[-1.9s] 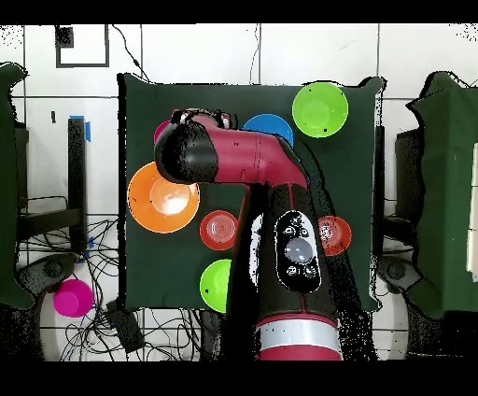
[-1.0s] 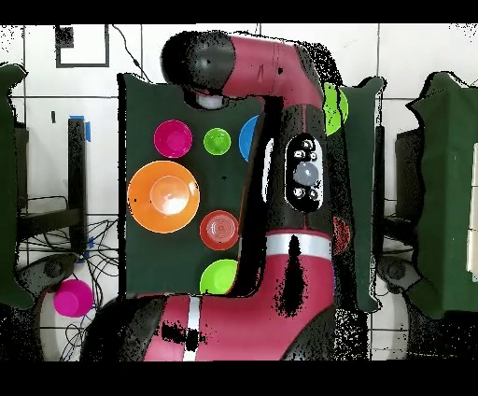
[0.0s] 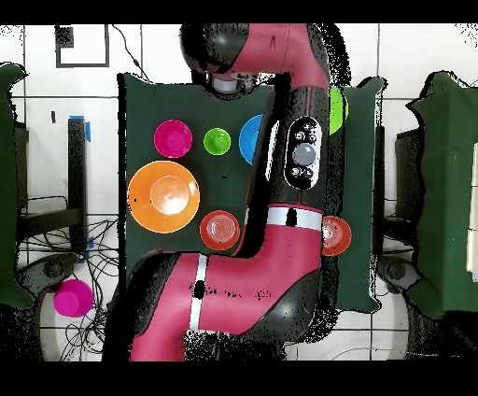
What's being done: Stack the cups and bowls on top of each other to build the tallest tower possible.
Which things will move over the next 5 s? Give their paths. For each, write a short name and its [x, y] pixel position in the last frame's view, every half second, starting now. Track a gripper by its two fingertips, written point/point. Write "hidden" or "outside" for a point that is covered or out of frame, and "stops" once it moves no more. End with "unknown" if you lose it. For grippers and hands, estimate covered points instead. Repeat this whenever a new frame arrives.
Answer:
gripper: [224, 88]/[240, 90] [233, 87]/[251, 89] [234, 86]/[252, 88] [233, 106]/[251, 108] [233, 113]/[249, 116] [231, 115]/[248, 118] [227, 118]/[243, 120] [225, 108]/[240, 110] [224, 104]/[240, 105] [225, 97]/[242, 99] [225, 103]/[241, 104]

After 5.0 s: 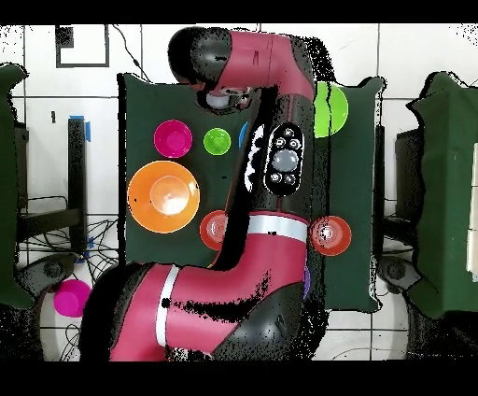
gripper: [224, 104]/[240, 105] [223, 119]/[239, 120] [222, 125]/[237, 126] [222, 125]/[236, 126] [223, 130]/[237, 132] [222, 136]/[235, 138] [221, 138]/[234, 141] [228, 134]/[228, 134] [228, 132]/[228, 132] [226, 128]/[226, 128] [228, 124]/[228, 124]

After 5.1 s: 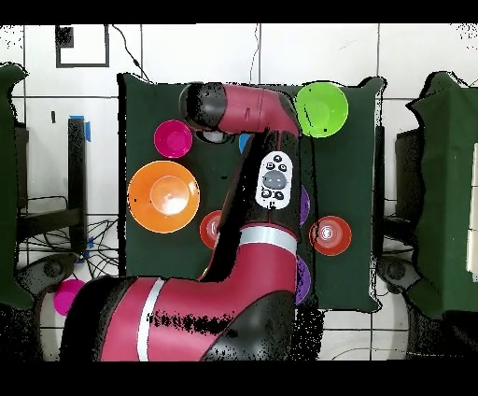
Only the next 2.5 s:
purple bowl: [282, 206] hidden hidden [288, 207] [302, 208] [308, 207]
gripper: [229, 125]/[229, 125] [234, 143]/[234, 143] [247, 174]/[247, 174] [260, 201]/[260, 201] [274, 209]/[274, 209] [280, 210]/[280, 210]

